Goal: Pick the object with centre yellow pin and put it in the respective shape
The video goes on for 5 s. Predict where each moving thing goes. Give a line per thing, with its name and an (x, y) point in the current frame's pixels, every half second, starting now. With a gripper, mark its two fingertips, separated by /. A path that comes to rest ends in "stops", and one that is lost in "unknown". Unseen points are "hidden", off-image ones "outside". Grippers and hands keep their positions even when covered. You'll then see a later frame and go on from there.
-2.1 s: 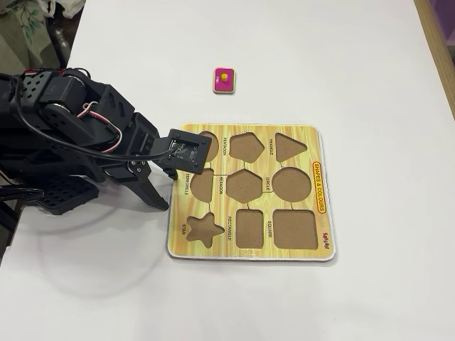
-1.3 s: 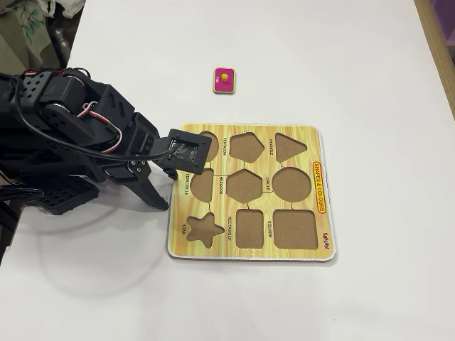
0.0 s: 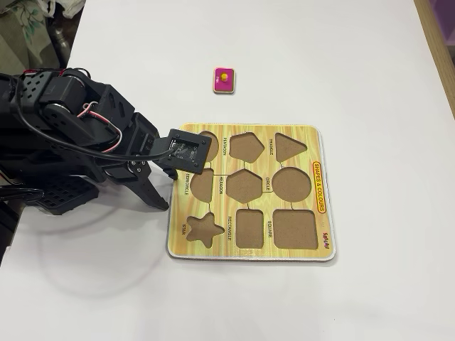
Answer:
gripper: (176, 182)/(167, 208) (176, 182)/(167, 208) (176, 181)/(166, 207) (182, 156)/(172, 184) (207, 98)/(210, 125) (199, 52)/(214, 71) (197, 34)/(215, 48) (205, 43)/(223, 56) (202, 63)/(219, 77) (217, 65)/(233, 79) (220, 70)/(235, 84)

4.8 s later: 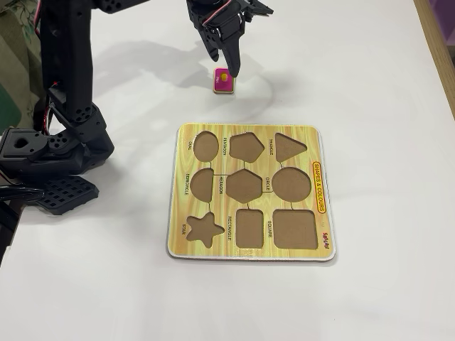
gripper: (217, 65)/(233, 79) (221, 69)/(236, 83) (219, 76)/(234, 90) (219, 76)/(227, 84) (211, 81)/(218, 87) (207, 83)/(214, 90) (211, 81)/(218, 88) (215, 80)/(222, 87) stops

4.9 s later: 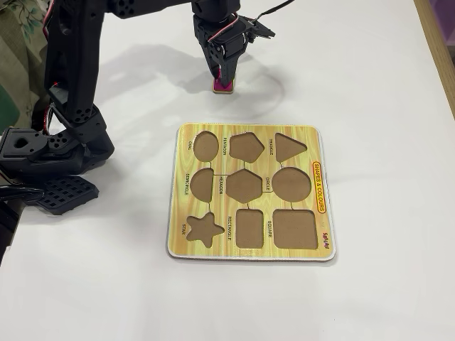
pink rectangle piece with yellow pin: (224, 80) (225, 80) (226, 78) (227, 77) (227, 77) (227, 77) (227, 77) (229, 76) stops
gripper: (217, 82)/(224, 89) (220, 80)/(227, 87) (221, 80)/(223, 82) (221, 80)/(225, 84) (221, 80)/(228, 87) (221, 80)/(227, 87) (221, 80)/(227, 87) (227, 76)/(234, 83) (228, 75)/(234, 82) (226, 74)/(233, 80) (226, 74)/(230, 77)

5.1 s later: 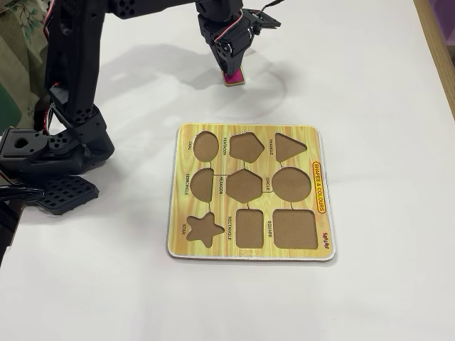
pink rectangle piece with yellow pin: (232, 73) (232, 73) (232, 73) (232, 73) (231, 73) (230, 73) (230, 69) (246, 84) (235, 121) (224, 155) (215, 189)
gripper: (226, 74)/(229, 76) (225, 73)/(233, 80) (230, 69)/(239, 77) (229, 71)/(237, 79) (228, 71)/(237, 78) (228, 72)/(230, 74) (230, 67)/(232, 69) (245, 82)/(247, 85) (233, 120)/(236, 123) (221, 154)/(223, 157) (214, 184)/(217, 187)

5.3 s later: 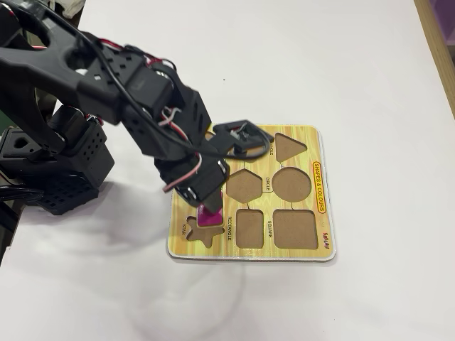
pink rectangle piece with yellow pin: (210, 209) (225, 244) (225, 251) (230, 236) (239, 222) (252, 213) (253, 216) (251, 217) (250, 224) (254, 228) (255, 227)
gripper: (210, 205)/(213, 208) (226, 239)/(230, 242) (227, 243)/(229, 247) (233, 221)/(236, 224) (243, 220)/(246, 223) (252, 207)/(255, 209) (251, 211)/(254, 214) (250, 211)/(253, 214) (245, 215)/(248, 218) (254, 226)/(257, 229) (257, 217)/(260, 220)

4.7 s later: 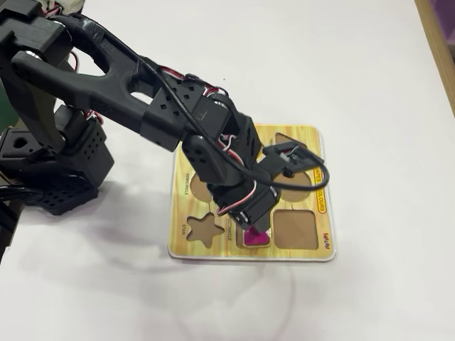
gripper: (256, 221)/(259, 224) (256, 218)/(259, 221) (252, 220)/(255, 223) (252, 220)/(255, 223) (248, 221)/(251, 225) (249, 221)/(256, 231) (254, 217)/(264, 241) (247, 188)/(251, 213) (226, 173)/(222, 198) (209, 171)/(200, 196) (211, 171)/(204, 196)

